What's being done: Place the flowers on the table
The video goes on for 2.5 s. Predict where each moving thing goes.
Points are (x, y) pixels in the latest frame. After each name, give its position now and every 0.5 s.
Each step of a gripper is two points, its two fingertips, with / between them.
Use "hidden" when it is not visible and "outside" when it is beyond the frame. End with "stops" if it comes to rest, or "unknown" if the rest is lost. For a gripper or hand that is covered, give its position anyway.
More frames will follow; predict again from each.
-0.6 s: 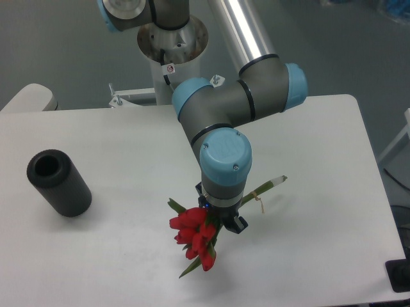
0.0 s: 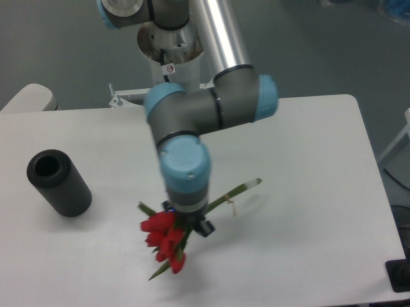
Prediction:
red tulip bouquet: (183, 231) (143, 236) (141, 237) stops
robot gripper: (186, 216)/(197, 226) (143, 221)/(154, 231) (142, 223)/(160, 238) (140, 224)/(165, 246) (176, 222)/(203, 246) (234, 219)/(258, 245)

